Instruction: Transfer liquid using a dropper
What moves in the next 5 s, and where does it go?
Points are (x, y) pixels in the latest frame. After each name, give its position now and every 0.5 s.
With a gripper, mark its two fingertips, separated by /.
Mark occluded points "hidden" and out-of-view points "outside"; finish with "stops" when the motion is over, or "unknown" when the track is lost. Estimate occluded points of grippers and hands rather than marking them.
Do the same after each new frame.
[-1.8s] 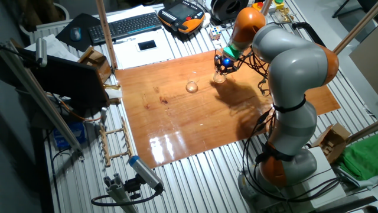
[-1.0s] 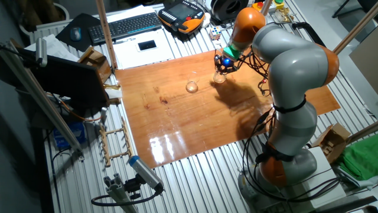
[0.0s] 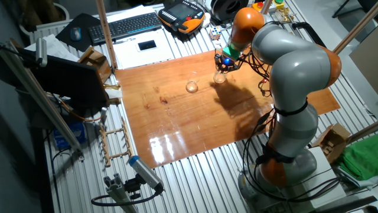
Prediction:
gripper: (218, 70)/(220, 71) (220, 68)/(221, 69) (221, 65)/(222, 66) (221, 63)/(222, 64) (221, 63)/(222, 63) (221, 63)/(222, 63) (221, 63)/(223, 64) stops

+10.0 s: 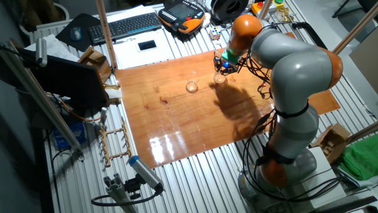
gripper: (217, 71)/(220, 73) (217, 71)/(221, 73) (217, 72)/(221, 74) (217, 72)/(221, 74) (217, 72)/(221, 74) (218, 72)/(222, 74) (218, 72)/(223, 74) (219, 72)/(224, 74) (221, 72)/(226, 73) stops

